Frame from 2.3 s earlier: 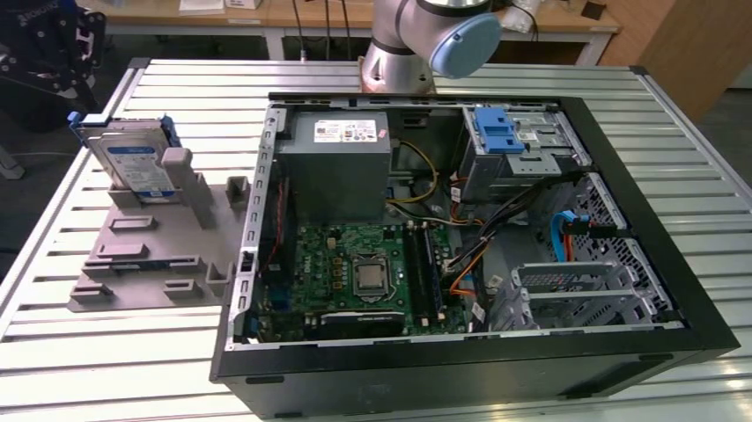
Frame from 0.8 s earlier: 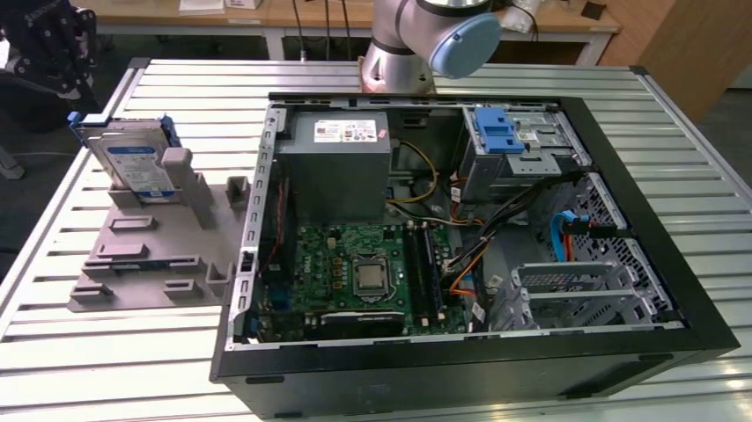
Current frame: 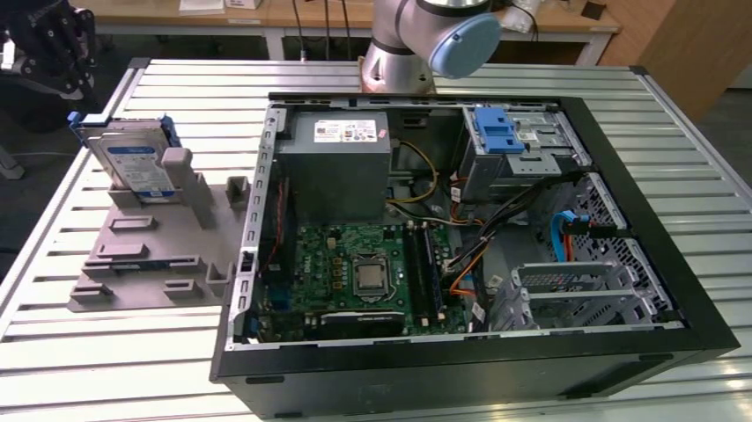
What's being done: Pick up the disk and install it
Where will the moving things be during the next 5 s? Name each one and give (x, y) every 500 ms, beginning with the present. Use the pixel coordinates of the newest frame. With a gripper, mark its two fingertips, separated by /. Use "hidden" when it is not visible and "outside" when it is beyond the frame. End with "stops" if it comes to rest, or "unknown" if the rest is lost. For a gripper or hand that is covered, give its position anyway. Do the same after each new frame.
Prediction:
gripper: (94, 109)/(94, 110) (93, 109)/(93, 110) (95, 107)/(91, 113) (99, 102)/(87, 117) (103, 100)/(87, 124) (107, 102)/(88, 131) (107, 101)/(89, 130) (106, 102)/(88, 130) (108, 105)/(90, 134) (108, 108)/(90, 136) (109, 112)/(91, 141)

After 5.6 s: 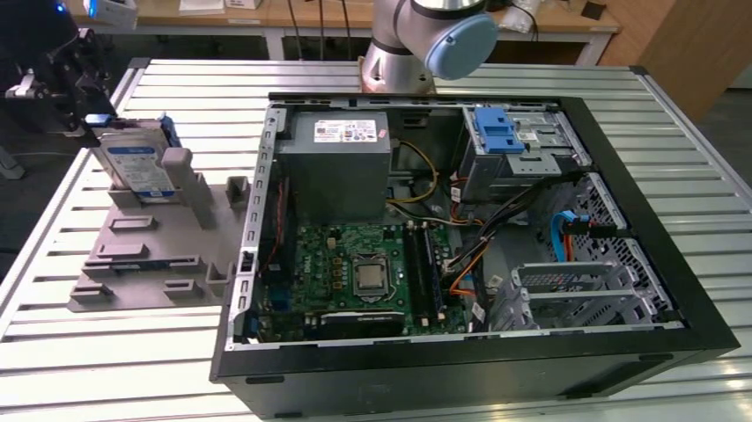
gripper: (111, 117)/(94, 144) (110, 121)/(97, 143) (112, 124)/(99, 145) (114, 127)/(101, 148) (115, 129)/(103, 151) stops

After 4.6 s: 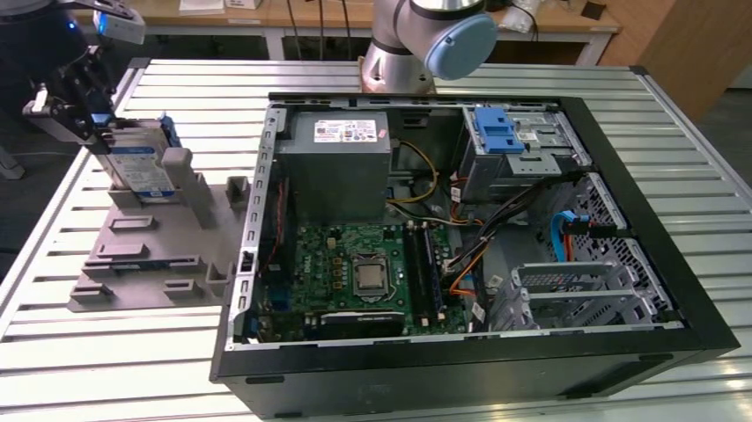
gripper: (116, 133)/(107, 150) (118, 132)/(106, 153) (117, 135)/(108, 151) (117, 137)/(109, 150) (117, 137)/(109, 150) (116, 136)/(108, 150) (114, 133)/(107, 147) (113, 130)/(105, 144) (111, 127)/(103, 141) stops

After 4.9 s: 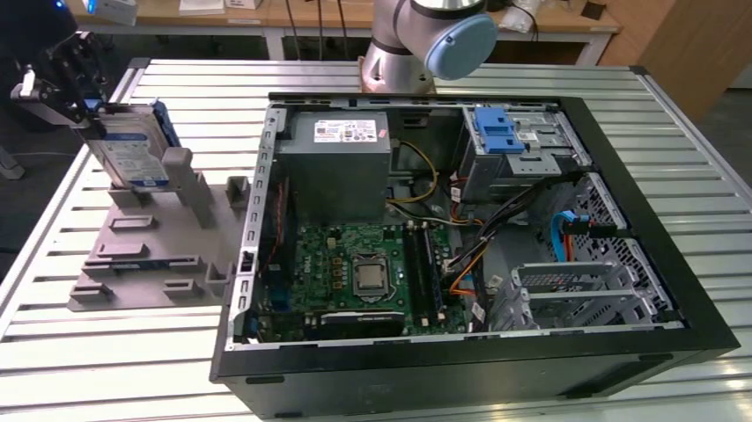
hard disk in blue caddy: (128, 145) (127, 144) (126, 143) (126, 141) (125, 140) (124, 138) (123, 137) (122, 135) (121, 134) stops
gripper: (108, 122)/(99, 136) (108, 122)/(99, 136) (107, 122)/(99, 136) (106, 120)/(97, 133) (104, 116)/(95, 130) (102, 114)/(94, 128) (101, 112)/(92, 126) (100, 110)/(91, 124) (99, 108)/(90, 122) (97, 106)/(88, 120) (96, 103)/(86, 117)

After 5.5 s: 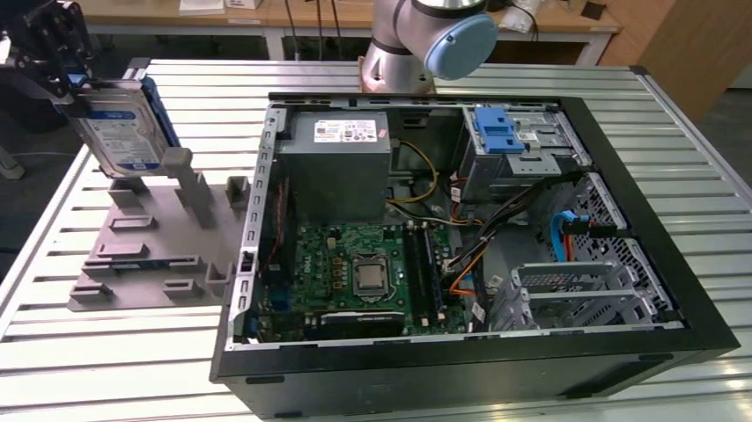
hard disk in blue caddy: (117, 125) (116, 123) (116, 122) (114, 119) (114, 117) (112, 114) (110, 110) (109, 107) (108, 104) (106, 101) (105, 98)
gripper: (94, 101)/(85, 115) (92, 98)/(83, 112) (91, 95)/(81, 109) (89, 93)/(80, 107) (88, 90)/(78, 104) (86, 87)/(76, 101) (84, 84)/(73, 97) (82, 80)/(71, 94) (80, 77)/(69, 91) (78, 74)/(67, 88) (75, 70)/(65, 84)

